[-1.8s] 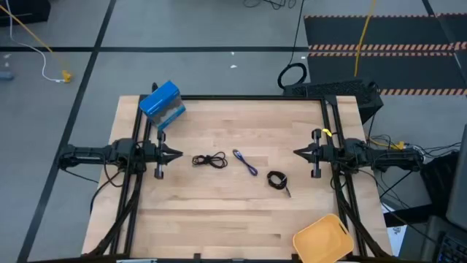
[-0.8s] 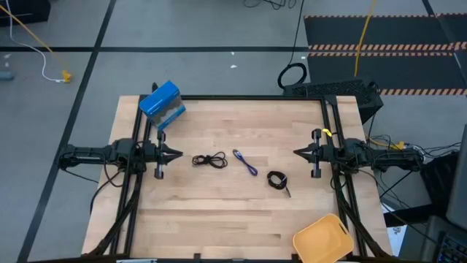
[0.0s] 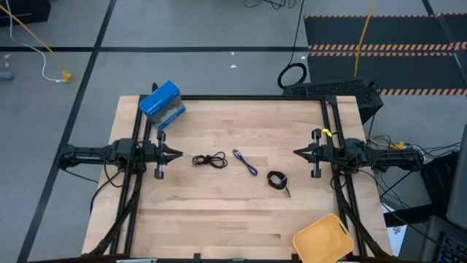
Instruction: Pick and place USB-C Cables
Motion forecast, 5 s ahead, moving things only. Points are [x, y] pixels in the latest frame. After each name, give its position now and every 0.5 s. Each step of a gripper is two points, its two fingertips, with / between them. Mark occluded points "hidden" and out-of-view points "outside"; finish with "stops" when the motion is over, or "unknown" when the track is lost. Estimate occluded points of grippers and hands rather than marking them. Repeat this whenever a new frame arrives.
robot's left gripper: [183, 154]/[183, 156] [183, 154]/[183, 156] [183, 154]/[183, 155] [181, 152]/[181, 153] [173, 145]/[173, 145] [176, 139]/[176, 139] [177, 132]/[177, 132] [179, 127]/[179, 127] [182, 123]/[182, 123] [183, 133]/[183, 134] [185, 135]/[185, 136]

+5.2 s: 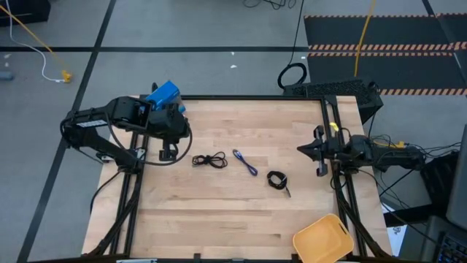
robot's left gripper: [185, 135]/[185, 136] [185, 135]/[185, 136] [185, 135]/[185, 136] [186, 135]/[186, 136] [188, 137]/[188, 138] [189, 146]/[189, 148] [197, 148]/[197, 153] [202, 151]/[202, 158] [206, 153]/[206, 160] [203, 155]/[203, 161] [200, 156]/[200, 165]
robot's right gripper: [299, 148]/[299, 148] [300, 138]/[300, 138] [292, 133]/[292, 133] [287, 141]/[287, 141] [284, 147]/[284, 147] [270, 164]/[270, 164] [270, 171]/[270, 171] [270, 170]/[270, 170] [271, 173]/[271, 173] stops

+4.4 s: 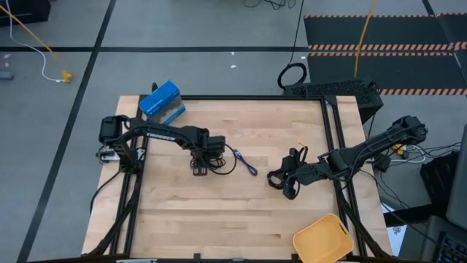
black bundled cable: [210, 160] [210, 161] [210, 162] [212, 162] [220, 159] [233, 154] [246, 149] [253, 149] [255, 152] stops
robot's left gripper: [204, 156]/[203, 162] [201, 156]/[201, 163] [199, 158]/[200, 166] [200, 161]/[200, 162] [203, 158]/[203, 159] [223, 147]/[223, 148] [241, 143]/[241, 144] [246, 146]/[246, 147] stops
robot's right gripper: [271, 173]/[271, 173] [270, 173]/[270, 173] [268, 176]/[268, 176] [268, 175]/[268, 175] [268, 175]/[268, 175] [268, 167]/[268, 167] [266, 159]/[268, 155] [263, 161]/[270, 144] [256, 162]/[263, 144] [256, 157]/[260, 146] [258, 155]/[260, 150]

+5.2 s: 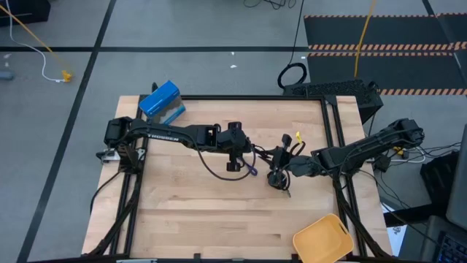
black bundled cable: [256, 153] [257, 153] [258, 155] [262, 162] [281, 174] [303, 183] [320, 198] [330, 216] [339, 234] [338, 232] [337, 230]
robot's left gripper: [248, 147]/[247, 149] [247, 146]/[247, 150] [244, 146]/[244, 157] [237, 156]/[237, 165] [239, 165]/[240, 174] [246, 161]/[247, 171] [248, 155]/[250, 164] [251, 158]/[253, 167] [255, 168]/[258, 176] [258, 179]/[261, 188] [259, 178]/[261, 186]
robot's right gripper: [258, 154]/[259, 151] [259, 153]/[259, 152] [259, 154]/[260, 153] [269, 160]/[269, 159] [289, 168]/[289, 167] [309, 176]/[309, 174] [325, 193]/[325, 192] [334, 212]/[334, 210] [342, 233]/[341, 231] [341, 237]/[340, 235] [338, 221]/[337, 220]

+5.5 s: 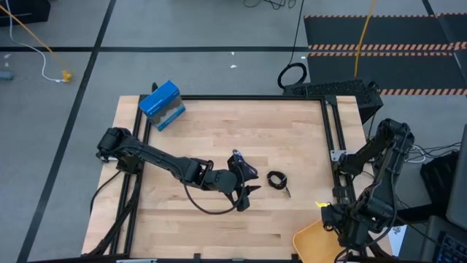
black bundled cable: [336, 229] [317, 236] [318, 241] stops
robot's left gripper: [259, 177]/[261, 186] [259, 177]/[261, 186] [258, 179]/[260, 188] [258, 179]/[260, 188] [258, 179]/[260, 188] [258, 179]/[260, 188] [258, 179]/[260, 188] [258, 179]/[260, 188] [258, 179]/[260, 188] [257, 186]/[258, 196] [258, 183]/[259, 193]
robot's right gripper: [334, 222]/[334, 220] [320, 236]/[320, 235] [320, 240]/[320, 238] [321, 238]/[320, 233] [326, 241]/[325, 231] [330, 242]/[329, 233] [330, 240]/[329, 233] [331, 232]/[331, 232] [330, 232]/[330, 232] [329, 225]/[329, 225] [316, 196]/[316, 196]

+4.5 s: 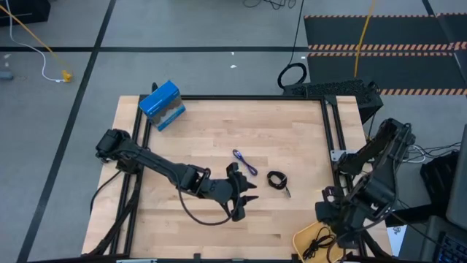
robot's left gripper: [257, 186]/[258, 196] [258, 183]/[259, 193] [249, 180]/[250, 191] [239, 188]/[240, 199] [227, 190]/[227, 200] [211, 162]/[211, 172] [211, 158]/[212, 167] stops
robot's right gripper: [329, 225]/[329, 225] [316, 196]/[316, 196] [301, 187]/[301, 187] [296, 192]/[296, 192] [296, 185]/[296, 185] [291, 181]/[291, 181] [281, 176]/[281, 176] [281, 165]/[281, 165] [283, 168]/[283, 168] [283, 174]/[284, 169] [283, 179]/[285, 166]

